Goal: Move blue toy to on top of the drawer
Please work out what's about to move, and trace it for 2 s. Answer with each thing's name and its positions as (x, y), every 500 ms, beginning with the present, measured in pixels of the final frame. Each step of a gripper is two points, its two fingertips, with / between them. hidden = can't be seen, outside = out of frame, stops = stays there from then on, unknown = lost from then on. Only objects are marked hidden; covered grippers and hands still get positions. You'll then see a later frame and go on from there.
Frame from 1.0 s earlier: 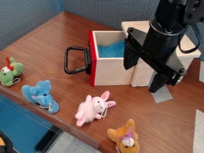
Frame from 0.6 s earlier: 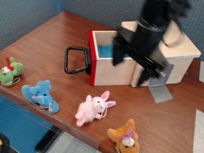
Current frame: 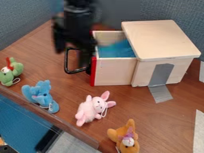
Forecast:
blue plush elephant: (40, 96) (40, 96) (40, 96) (54, 85) (105, 53)
black robot gripper: (59, 52)/(82, 68) (38, 74)/(56, 87) (36, 87)/(47, 97) (51, 77)/(56, 81) (102, 42)/(107, 46)

